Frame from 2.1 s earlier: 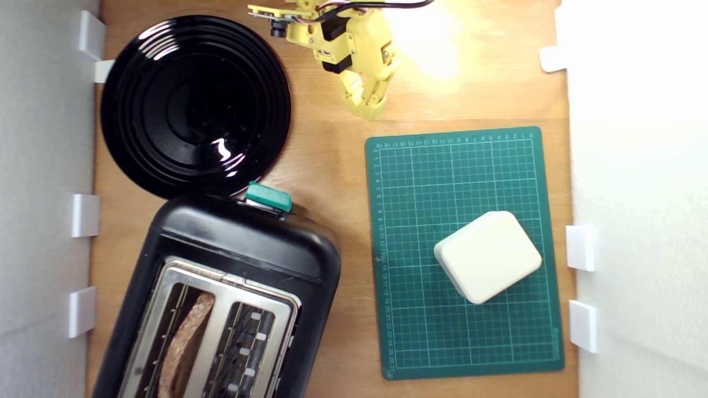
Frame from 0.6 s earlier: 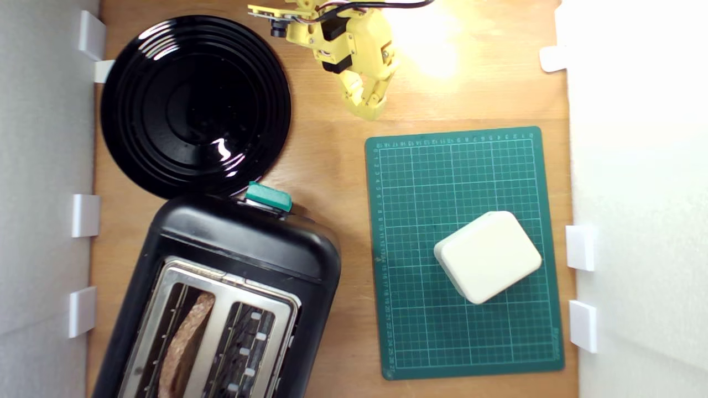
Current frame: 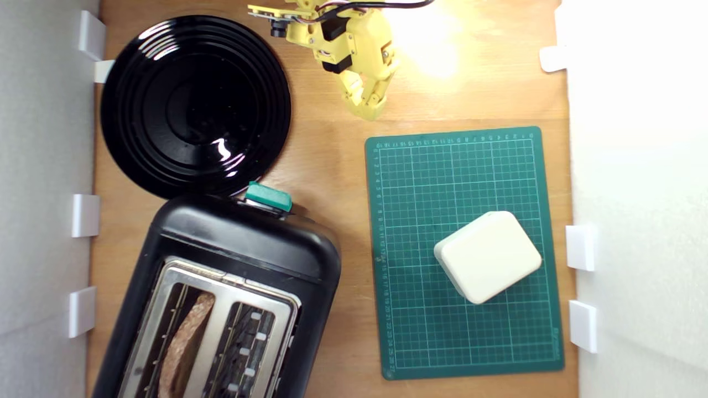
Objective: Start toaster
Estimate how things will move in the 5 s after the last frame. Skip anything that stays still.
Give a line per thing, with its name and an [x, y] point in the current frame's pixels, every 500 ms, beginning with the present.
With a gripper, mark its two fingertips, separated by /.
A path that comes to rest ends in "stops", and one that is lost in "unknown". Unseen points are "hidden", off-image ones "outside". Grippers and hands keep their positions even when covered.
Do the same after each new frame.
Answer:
yellow robot gripper: [365, 118]/[372, 119] [365, 118]/[372, 119] [365, 118]/[372, 119] [365, 118]/[372, 119] [363, 118]/[370, 119] [354, 117]/[361, 119] [345, 117]/[353, 119] [326, 127]/[334, 130] [291, 156]/[301, 159] [277, 188]/[287, 191] [268, 203]/[278, 207]

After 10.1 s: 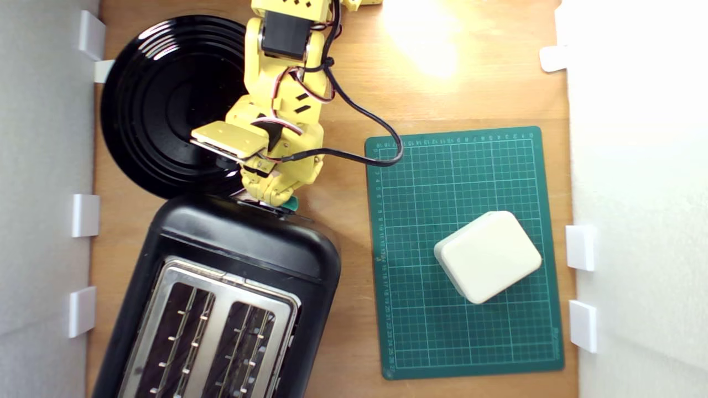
yellow robot gripper: [267, 202]/[275, 205] [268, 202]/[277, 205] [281, 195]/[290, 198] [294, 188]/[303, 191] [308, 180]/[316, 184] [320, 162]/[329, 165] [333, 144]/[341, 146] [346, 126]/[354, 127] [353, 126]/[360, 127] stops

